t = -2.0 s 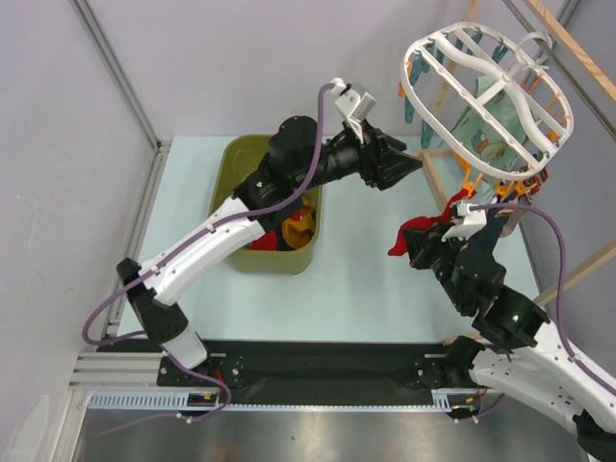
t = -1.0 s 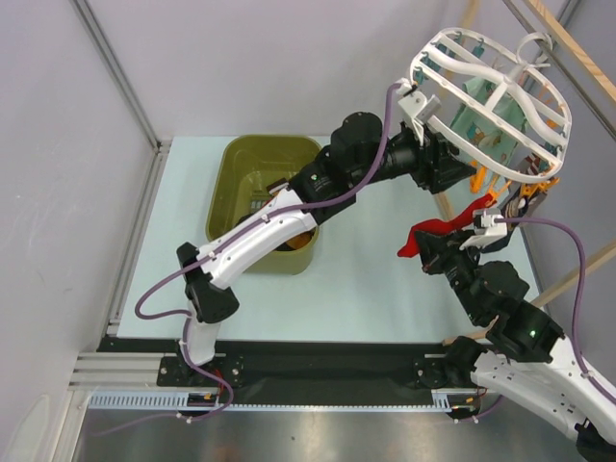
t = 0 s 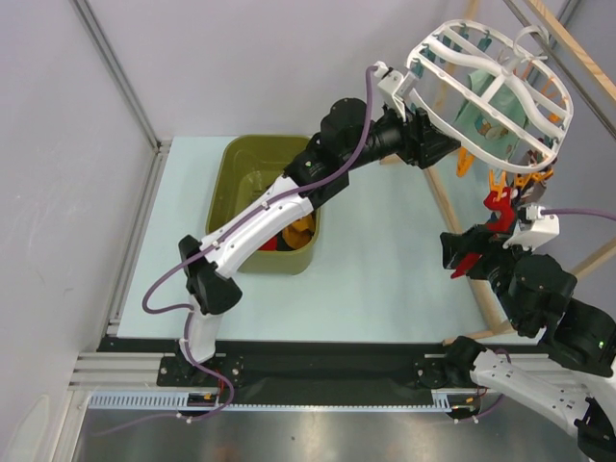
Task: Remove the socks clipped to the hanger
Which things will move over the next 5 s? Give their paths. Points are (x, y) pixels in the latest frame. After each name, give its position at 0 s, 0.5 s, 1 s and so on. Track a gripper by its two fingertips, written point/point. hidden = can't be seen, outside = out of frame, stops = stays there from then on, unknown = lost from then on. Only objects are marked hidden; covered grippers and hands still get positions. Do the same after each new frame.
red sock: (486, 229) (479, 224) (473, 221) (458, 211) (440, 201) (435, 190) (439, 193) (440, 195) (433, 192) (429, 188) (426, 179)
white clip hanger: (490, 96) (491, 96) (493, 95) (492, 90) (492, 84) stops
navy sock: (524, 207) (519, 207) hidden hidden (476, 210) (471, 206) (473, 208) (475, 209) (469, 208) (465, 206) (461, 201)
robot's left gripper: (440, 129)/(458, 141) (438, 126)/(456, 137) (432, 122)/(451, 132) (425, 118)/(445, 128) (408, 106)/(429, 112) (403, 110)/(424, 115) (403, 109)/(424, 115) (403, 109)/(423, 114) (401, 111)/(422, 116) (366, 126)/(388, 133) (355, 134)/(377, 141)
robot's right gripper: (443, 232)/(481, 237) (460, 235)/(501, 240) (470, 194)/(510, 195) (479, 160)/(525, 158) (459, 165)/(498, 165) (483, 151)/(521, 156) (485, 125)/(519, 130) (488, 126)/(513, 129) (491, 129)/(506, 131) (494, 127)/(506, 128) (510, 132)/(510, 132)

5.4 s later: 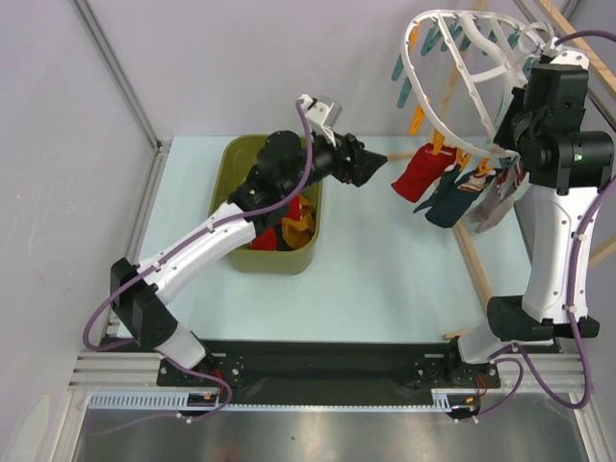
red sock: (423, 172) (439, 188) (455, 204) (452, 203) (452, 200) (442, 193) (436, 187) (432, 186) (432, 190) (431, 193) (432, 195)
navy sock: (457, 197) (473, 204) (490, 210) (487, 211) (486, 212) (478, 212) (468, 206) (465, 204) (469, 206) (472, 207) (477, 209)
robot's left gripper: (364, 144)/(385, 156) (401, 165)/(413, 187) (429, 189)/(439, 216) (445, 189)/(457, 215) (451, 201)/(451, 201) (433, 184)/(433, 184) (435, 185)/(435, 185) (436, 188)/(436, 188) (436, 195)/(436, 195) (426, 184)/(434, 194) (421, 129)/(434, 143)
robot's right gripper: (513, 131)/(513, 131) (499, 138)/(499, 138) (488, 138)/(488, 138) (485, 136)/(485, 136) (479, 134)/(501, 140) (470, 170)/(508, 176) (414, 224)/(445, 221) (397, 225)/(430, 220) (413, 217)/(419, 217) (416, 219)/(416, 219) (411, 221)/(411, 221)

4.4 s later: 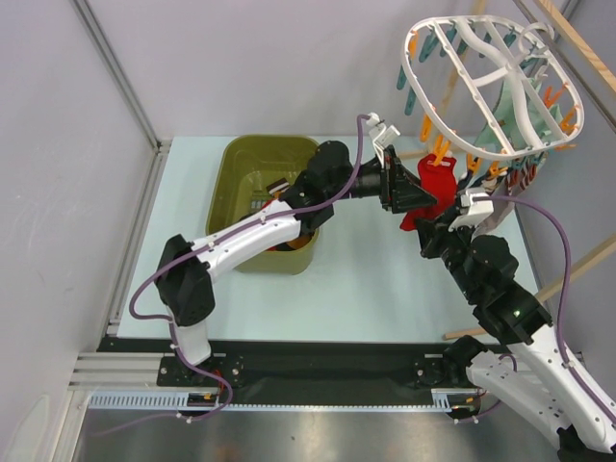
red sock: (431, 193) (432, 195) (432, 199) (434, 201) (436, 199) (436, 200) (437, 199) (438, 197) (439, 199) stops
navy sock: (472, 207) (476, 208) (481, 211) (486, 213) (488, 212) (484, 212) (481, 211) (483, 210) (488, 211) stops
robot's left gripper: (430, 189)/(436, 198) (419, 136)/(432, 149) (445, 131)/(455, 146) (447, 147)/(456, 159) (451, 141)/(459, 154) (454, 145)/(462, 158) (459, 145)/(465, 155) (463, 146)/(466, 151) (463, 142)/(469, 151) (465, 146)/(472, 157) (469, 151)/(476, 164)

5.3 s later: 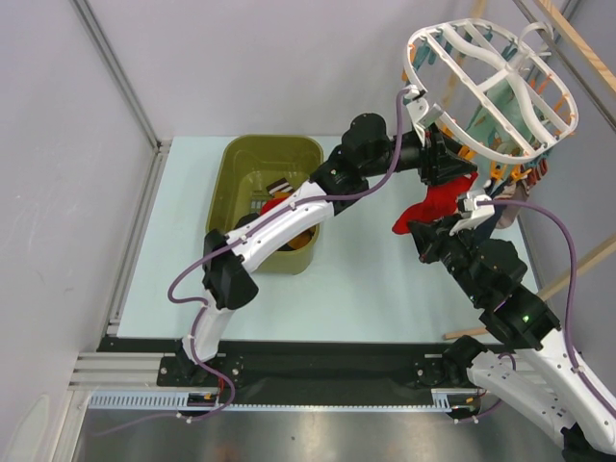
robot's left gripper: (469, 153)/(477, 167) (474, 153)/(476, 157) (472, 148)/(479, 159) (480, 155)/(480, 156) (477, 153)/(479, 157) (458, 139)/(463, 147) (465, 141)/(470, 152) (465, 142)/(476, 161) (450, 151)/(464, 172) (403, 182)/(414, 205) (409, 155)/(425, 177)
robot's right gripper: (410, 221)/(410, 221) (409, 222)/(409, 222) (409, 222)/(409, 222) (409, 223)/(409, 223) (422, 224)/(422, 224) (413, 210)/(413, 210) (412, 208)/(412, 208) (411, 208)/(411, 208) (418, 218)/(418, 218) stops

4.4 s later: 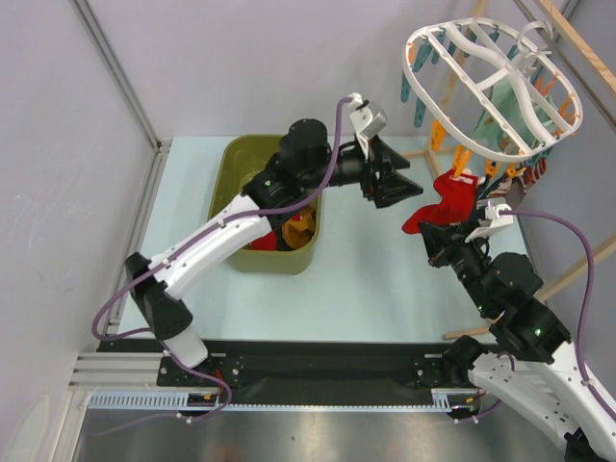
red sock: (446, 203) (442, 202) (439, 201) (438, 202) (437, 203) (436, 203) (435, 203) (434, 201) (436, 198) (432, 201) (426, 217)
navy sock: (485, 211) (486, 211) (487, 212) (487, 212) (487, 212) (483, 210) (479, 209) (477, 208) (478, 206) (474, 203) (481, 205)
robot's left gripper: (411, 166)/(423, 189) (401, 180)/(415, 203) (441, 127)/(460, 146) (451, 143)/(466, 158) (456, 149)/(472, 164) (461, 146)/(476, 159) (465, 149)/(470, 153) (461, 140)/(469, 148) (456, 134)/(469, 144) (463, 139)/(464, 140) (465, 142)/(465, 142)
robot's right gripper: (421, 221)/(421, 221) (417, 222)/(417, 222) (412, 220)/(412, 220) (411, 220)/(411, 220) (411, 221)/(411, 221) (410, 221)/(410, 221) (409, 221)/(409, 221) (409, 221)/(409, 221) (410, 221)/(410, 221) (410, 221)/(410, 221) (414, 225)/(414, 225)

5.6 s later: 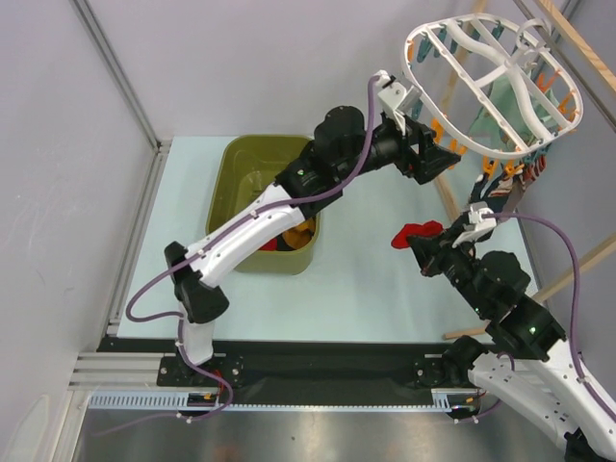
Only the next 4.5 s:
red sock: (420, 235) (329, 217) (277, 208) (279, 209) (281, 208) (281, 208) (281, 208) hidden hidden (281, 208)
navy sock: (488, 207) (481, 208) (478, 207) (478, 207) (477, 208) (477, 208) (471, 204) stops
robot's left gripper: (436, 133)/(459, 154) (297, 131)/(329, 142) (203, 127)/(241, 131) (285, 144)/(314, 157) (352, 167)/(373, 188) (378, 172)/(397, 190) (391, 154)/(409, 174) (442, 126)/(460, 144) (415, 178)/(433, 196) (393, 190)/(408, 209)
robot's right gripper: (409, 236)/(409, 236) (328, 225)/(328, 225) (263, 196)/(289, 188) (369, 229)/(401, 226) (442, 225)/(474, 235) (434, 227)/(462, 233) (450, 220)/(451, 220) (431, 228)/(431, 228) (417, 228)/(417, 228) (434, 221)/(463, 227)

